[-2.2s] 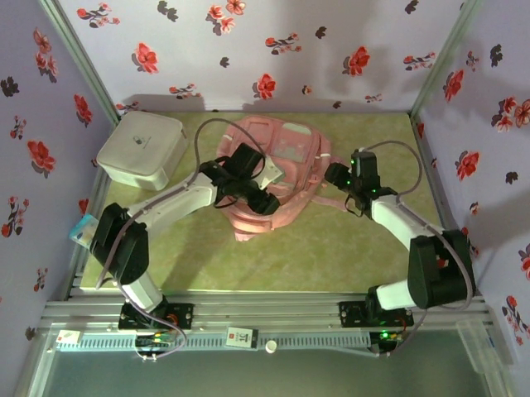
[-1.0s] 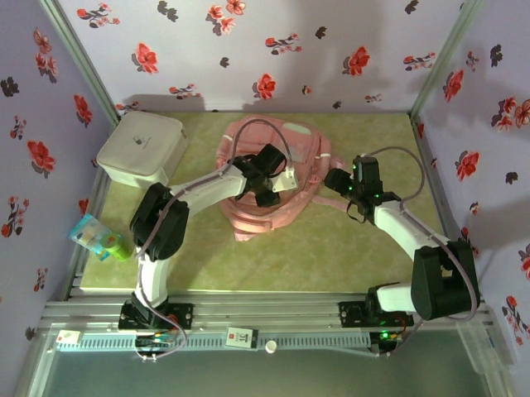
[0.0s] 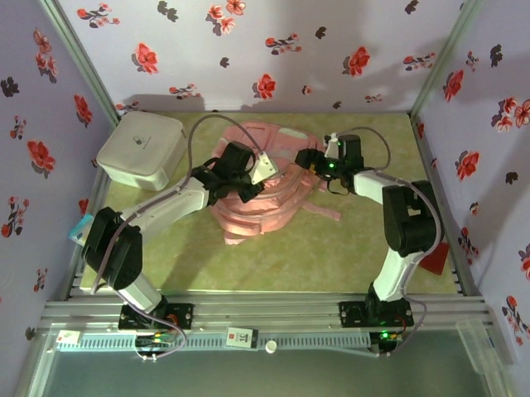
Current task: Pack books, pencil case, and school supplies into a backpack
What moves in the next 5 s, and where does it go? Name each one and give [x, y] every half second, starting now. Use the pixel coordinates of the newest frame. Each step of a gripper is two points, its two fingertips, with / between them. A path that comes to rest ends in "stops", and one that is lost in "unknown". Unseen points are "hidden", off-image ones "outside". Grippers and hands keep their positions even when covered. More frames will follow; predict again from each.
right gripper: [297, 160]/[306, 170] [298, 164]/[303, 171] [299, 167]/[300, 172] [300, 168]/[300, 173] [300, 169]/[301, 173] [296, 177]/[296, 182] [291, 187]/[292, 191] [288, 190]/[289, 194] [287, 190]/[288, 194] [290, 187]/[291, 191] [294, 190]/[295, 194]

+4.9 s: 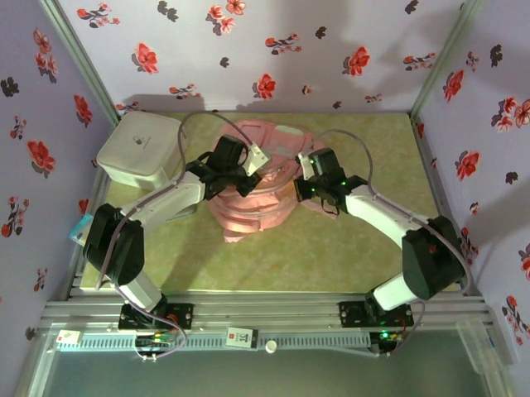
left gripper: [254, 188]/[257, 184] [264, 184]/[267, 180] [269, 183]/[271, 179] [268, 184]/[271, 180] [266, 186]/[269, 182] [266, 188]/[270, 182] [271, 190]/[263, 174] [281, 199]/[273, 185] [282, 200]/[276, 190] stops
right gripper: [296, 189]/[296, 193] [288, 197]/[289, 202] [290, 190]/[296, 198] [295, 176]/[306, 188] [290, 165]/[301, 181] [287, 162]/[299, 179] [284, 166]/[294, 178] [283, 167]/[290, 176] stops

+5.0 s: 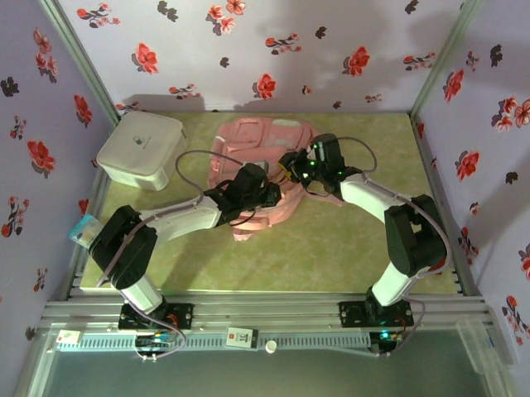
pink backpack: [263, 171] [263, 170] [268, 171] [273, 173] [277, 175] [279, 176] [282, 177] [289, 177] [297, 176] [301, 176] [302, 175]
left gripper: [278, 198]/[277, 194] [271, 198]/[270, 194] [257, 205]/[257, 200] [269, 206]/[269, 201] [282, 206]/[282, 202] [278, 207]/[278, 202] [263, 207]/[264, 202] [254, 203]/[255, 198] [259, 200]/[260, 195] [261, 197]/[263, 192] [257, 193]/[258, 188]
right gripper: [281, 166]/[287, 175] [281, 169]/[287, 176] [289, 173]/[294, 180] [293, 175]/[298, 184] [297, 178]/[302, 187] [298, 178]/[303, 187] [303, 176]/[307, 185] [313, 175]/[317, 184] [320, 174]/[325, 189] [319, 175]/[324, 190] [314, 178]/[318, 188]

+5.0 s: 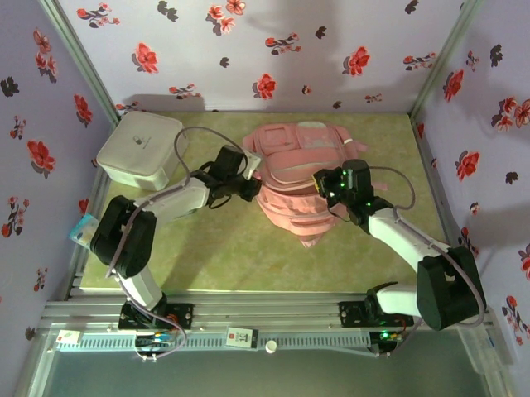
pink backpack: [302, 175] [300, 173] [294, 168] stops
grey oblong case: [171, 210] [171, 210] [171, 210] [175, 210] [193, 207] [211, 204] [219, 203] [220, 205] [224, 204] [239, 187] [268, 179]
left gripper: [257, 193]/[258, 188] [251, 176]/[253, 170] [232, 174]/[229, 169] [200, 189]/[190, 200] [215, 195]/[209, 202] [231, 199]/[226, 202] [236, 202]/[234, 194] [230, 212]/[230, 195] [228, 214]/[225, 198] [240, 202]/[236, 188] [266, 197]/[261, 181]
right gripper: [314, 178]/[318, 188] [311, 175]/[315, 185] [300, 171]/[307, 183] [299, 170]/[315, 192] [304, 173]/[318, 190] [308, 175]/[320, 189] [308, 175]/[320, 188] [308, 175]/[320, 188] [307, 173]/[320, 187] [298, 167]/[313, 181] [284, 162]/[300, 178]

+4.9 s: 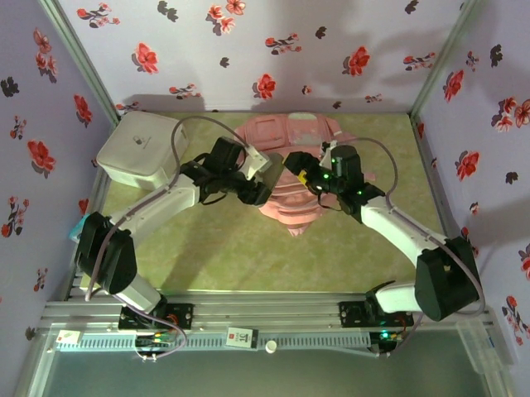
grey oblong case: [267, 179] [270, 180] [272, 179] [274, 177] [309, 175] [343, 175] [341, 178] [340, 180] [340, 180] hidden hidden
left gripper: [265, 197]/[261, 181] [269, 198]/[263, 182] [272, 199]/[263, 180] [274, 199]/[260, 177] [278, 195]/[272, 175] [281, 191]/[284, 174] [282, 192]/[285, 179] [284, 190]/[287, 182] [285, 183]/[288, 178] [289, 172]/[292, 167] [293, 162]/[295, 157]
right gripper: [285, 162]/[301, 178] [282, 161]/[299, 177] [280, 162]/[294, 177] [279, 165]/[288, 177] [311, 168]/[318, 179] [342, 172]/[348, 182] [341, 174]/[346, 184] [340, 176]/[346, 186] [336, 174]/[341, 184] [324, 168]/[327, 179] [313, 162]/[314, 174]

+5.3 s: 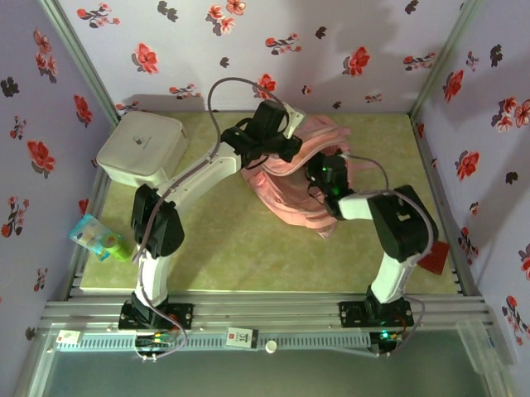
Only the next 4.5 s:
pink backpack: [298, 169] [298, 169] [298, 169] [297, 169] [296, 169] [293, 167] [284, 163] [277, 159] [279, 158] [285, 157]
left gripper: [295, 156]/[297, 151] [293, 152]/[295, 147] [293, 153]/[292, 144] [280, 153]/[272, 150] [258, 151]/[248, 165] [258, 160]/[246, 172] [250, 165]/[243, 173] [243, 170]/[240, 174] [251, 169]/[248, 173] [259, 169]/[255, 174]
right gripper: [306, 158]/[306, 171] [308, 156]/[307, 174] [325, 163]/[326, 183] [338, 175]/[346, 194] [320, 178]/[331, 193] [312, 177]/[322, 189] [306, 169]/[313, 178] [301, 162]/[305, 167] [288, 178]/[290, 183] [271, 193]/[273, 198]

